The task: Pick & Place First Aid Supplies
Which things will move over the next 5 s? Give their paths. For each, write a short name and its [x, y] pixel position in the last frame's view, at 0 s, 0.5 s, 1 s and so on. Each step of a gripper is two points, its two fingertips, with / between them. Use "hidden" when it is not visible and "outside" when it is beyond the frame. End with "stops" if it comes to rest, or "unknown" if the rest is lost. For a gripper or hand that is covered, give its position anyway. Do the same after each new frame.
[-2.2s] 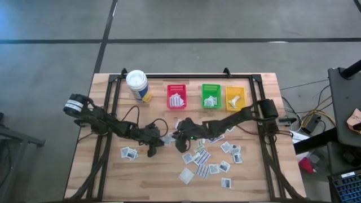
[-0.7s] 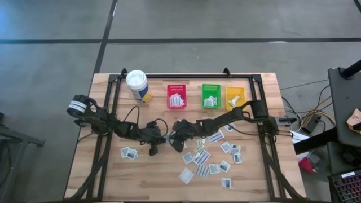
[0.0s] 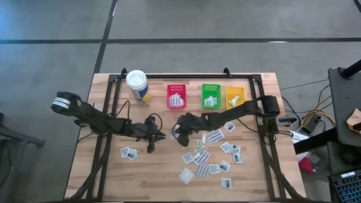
square wipe packet: [175, 131] [184, 120] [192, 106] [202, 97] [210, 96] [212, 97] stops
robot's left gripper: [165, 135]/[166, 137] [165, 134]/[165, 136] [165, 134]/[165, 136] [164, 134]/[165, 136] [164, 134]/[164, 136] [164, 134]/[164, 136] [164, 134]/[164, 136] [164, 136]/[164, 138] [168, 137]/[168, 140] [171, 136]/[171, 138] [171, 131]/[172, 133]
robot's right gripper: [175, 132]/[175, 132] [186, 121]/[186, 121] [194, 108]/[194, 108] [202, 96]/[202, 96] [210, 94]/[210, 94] [215, 99]/[215, 99] [215, 100]/[215, 100] [211, 98]/[214, 97] [206, 108]/[208, 107] [200, 118]/[201, 117] [193, 124]/[194, 123]

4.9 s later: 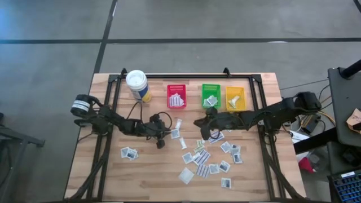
square wipe packet: [175, 134] [175, 134] [175, 134] [175, 134] [175, 134] [175, 135] [176, 135] [176, 135] [177, 135] [178, 136] [187, 122]
robot's right gripper: [194, 123]/[195, 122] [189, 129]/[190, 128] [184, 132]/[184, 131] [184, 136]/[183, 133] [180, 140]/[178, 137] [180, 140]/[178, 137] [181, 138]/[179, 136] [181, 139]/[179, 136] [180, 136]/[180, 136] [181, 138]/[181, 138] [186, 127]/[186, 126]

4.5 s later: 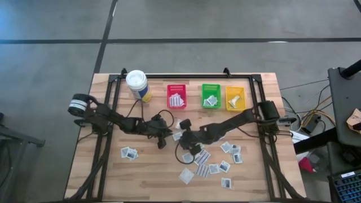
square wipe packet: [178, 136] [187, 122] [197, 108] [205, 96] hidden hidden hidden hidden [213, 99] stops
robot's right gripper: [181, 138]/[181, 138] [186, 127]/[186, 126] [197, 110]/[197, 110] [208, 98]/[208, 98] [210, 98]/[210, 98] [213, 99]/[213, 99] [212, 100]/[213, 99] [207, 104]/[210, 102] [204, 118]/[206, 115] [204, 134]/[205, 132] [205, 144]/[205, 141]

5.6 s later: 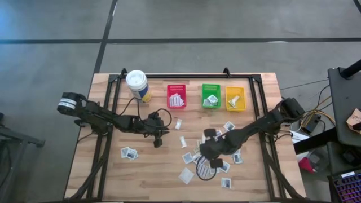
green-printed bandage strip: [199, 149] [199, 149] [199, 149] [199, 148] [199, 148] hidden hidden hidden [188, 143] stops
green-printed bandage strip: [200, 145] [200, 145] [200, 145] [199, 144] [200, 144] hidden hidden hidden hidden hidden [190, 142]
robot's left gripper: [169, 130]/[169, 132] [169, 130]/[169, 132] [169, 130]/[169, 132] [169, 130]/[169, 132] [169, 130]/[169, 132] [169, 132]/[169, 134] [171, 136]/[171, 139] [174, 139]/[174, 141] [175, 140]/[175, 142] [176, 139]/[176, 142] [177, 143]/[176, 145]
robot's right gripper: [205, 151]/[205, 149] [205, 152]/[204, 148] [204, 149]/[203, 147] [203, 148]/[203, 147] [203, 147]/[203, 147] [198, 145]/[198, 145] [197, 146]/[197, 146] [199, 147]/[199, 146] [194, 143]/[194, 143] [193, 142]/[193, 142] [197, 143]/[197, 143]

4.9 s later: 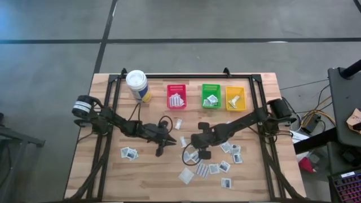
robot's right gripper: [197, 142]/[197, 142] [192, 145]/[192, 145] [190, 145]/[190, 145] [188, 144]/[188, 144] [188, 143]/[188, 143] [187, 142]/[187, 142] [189, 148]/[189, 146] [190, 149]/[189, 146] [188, 149]/[187, 146] [190, 147]/[189, 143] [191, 146]/[190, 143]

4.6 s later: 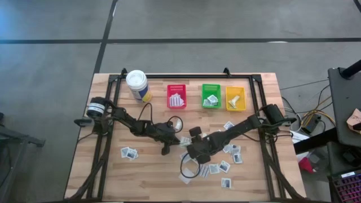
green-printed bandage strip: [184, 144] [184, 144] [184, 144] [184, 143] [184, 143] [185, 142] [191, 134] [201, 126] [210, 116] [222, 105] [230, 101]
robot's left gripper: [179, 142]/[178, 144] [179, 142]/[178, 144] [179, 142]/[178, 144] [179, 142]/[179, 144] [179, 141]/[179, 143] [178, 135]/[178, 137] [174, 134]/[174, 136] stops
robot's right gripper: [193, 146]/[192, 143] [190, 146]/[189, 143] [189, 145]/[188, 143] [188, 144]/[188, 143] [188, 143]/[188, 143] [190, 142]/[190, 142] [197, 134]/[197, 134] [206, 126]/[206, 126] [214, 118]/[214, 118] [221, 104]/[221, 104] [233, 94]/[233, 94]

